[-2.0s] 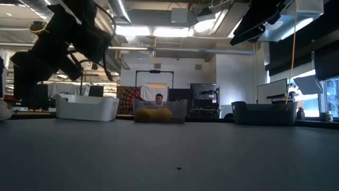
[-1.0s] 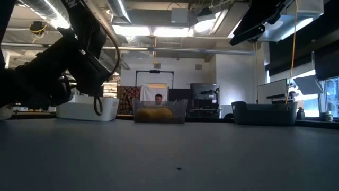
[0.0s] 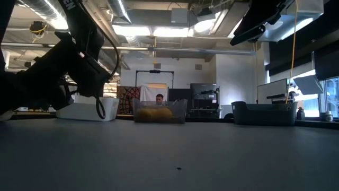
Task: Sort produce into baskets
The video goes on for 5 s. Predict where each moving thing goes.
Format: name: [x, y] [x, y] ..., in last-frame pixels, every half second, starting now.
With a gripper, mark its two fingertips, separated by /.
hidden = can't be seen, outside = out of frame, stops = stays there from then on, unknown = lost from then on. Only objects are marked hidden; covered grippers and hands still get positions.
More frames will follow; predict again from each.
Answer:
white garlic bulb: [2, 110] [25, 99] [50, 94] [71, 94] [91, 93] hidden hidden hidden hidden hidden hidden
robot's left gripper: [1, 114]/outside [34, 97]/[26, 100] [71, 80]/[69, 83] [95, 79]/[98, 82] [101, 86]/[104, 89] [99, 87]/[105, 92] [101, 88]/[108, 93] [104, 75]/[107, 76] [81, 71]/[77, 64] [55, 59]/[41, 42] [3, 68]/outside

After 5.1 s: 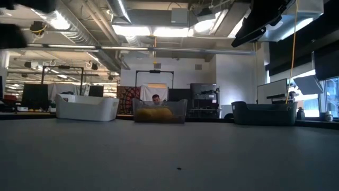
yellow lemon: hidden hidden hidden hidden hidden hidden hidden [71, 64] [114, 67] [139, 75] [144, 91]
robot's left gripper: outside outside outside outside outside outside outside [81, 70]/[80, 66] [124, 64]/[128, 62] [141, 75]/[147, 74] [145, 89]/[152, 91]

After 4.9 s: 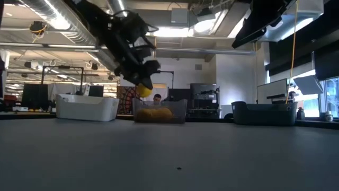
yellow lemon: [145, 89] [145, 99] [148, 106] stops
robot's left gripper: [145, 87]/[151, 88] [142, 95]/[151, 97] [148, 77]/[158, 77] [154, 64]/[162, 60] [156, 56]/[163, 49] stops
robot's right gripper: [237, 40]/[234, 47] [236, 40]/[233, 47] [238, 41]/[235, 49] [280, 30]/[268, 46] outside outside outside outside outside outside outside

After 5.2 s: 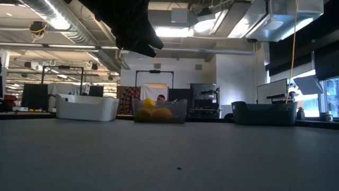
dark green avocado: hidden [328, 86] [296, 86] [270, 84] [253, 87] [244, 89] hidden hidden hidden hidden hidden
robot's right gripper: outside outside [290, 85]/[293, 82] [264, 83]/[268, 77] [241, 86]/[247, 81] [241, 91]/[247, 89] [242, 104]/[251, 99] [246, 100]/[255, 94] [262, 94]/[264, 88] [294, 93]/[289, 89] [321, 89]/[312, 87]

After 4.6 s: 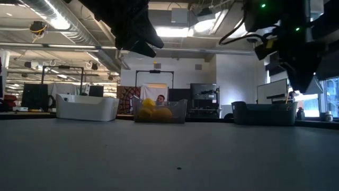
robot's right gripper: [301, 92]/[296, 90] [328, 88]/[317, 86] outside outside outside outside outside outside outside outside outside

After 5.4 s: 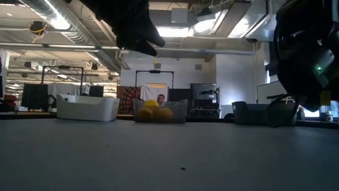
white garlic bulb: hidden hidden [309, 104] [254, 68] [214, 29] [196, 5] [193, 4] [182, 7] [151, 31] [118, 63] [106, 74]
robot's left gripper: [157, 54]/[164, 46] [157, 54]/[164, 45] [158, 53]/[164, 45] [162, 48]/[168, 38] [175, 35]/[180, 24] [190, 28]/[197, 13] [196, 11]/[197, 9] [190, 12]/[190, 11] [144, 40]/[144, 39] [108, 72]/[109, 72] [96, 81]/[97, 82]
robot's right gripper: outside outside [321, 114]/[314, 110] [256, 71]/[255, 72] [212, 26]/[211, 34] outside/[196, 6] outside/[195, 8] outside/[219, 23] [269, 77]/[268, 84] [308, 138]/[310, 134] [302, 138]/[306, 135]

